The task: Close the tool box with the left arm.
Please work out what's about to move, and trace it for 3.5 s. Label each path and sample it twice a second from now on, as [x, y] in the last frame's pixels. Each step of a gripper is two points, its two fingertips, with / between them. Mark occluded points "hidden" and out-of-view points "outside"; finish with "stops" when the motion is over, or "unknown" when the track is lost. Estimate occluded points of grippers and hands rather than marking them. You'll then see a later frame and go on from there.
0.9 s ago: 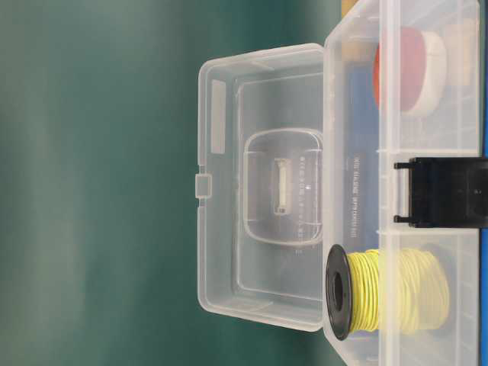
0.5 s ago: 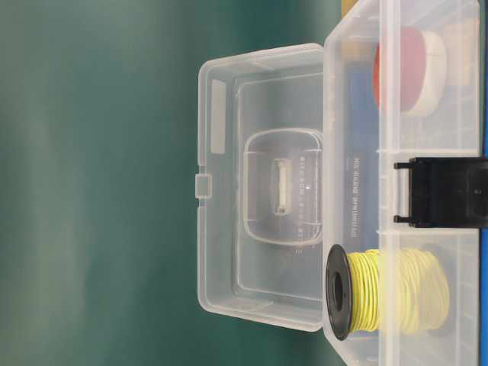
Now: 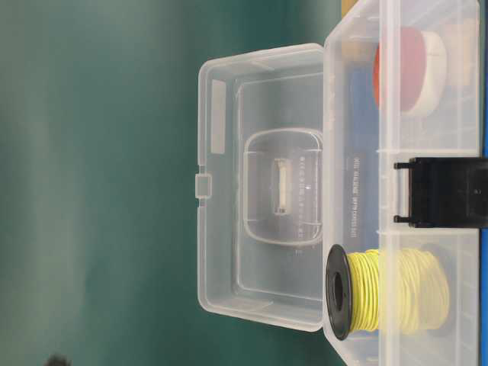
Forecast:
clear plastic toolbox lid: [262, 188] [262, 188] [262, 188] [260, 188] [247, 188] [240, 189] [310, 185] [328, 185]
black robot gripper: outside outside [225, 235]/[230, 239] [222, 236]/[226, 240] [186, 233]/[191, 238] [190, 255]/[197, 265] [213, 304]/[217, 336] outside

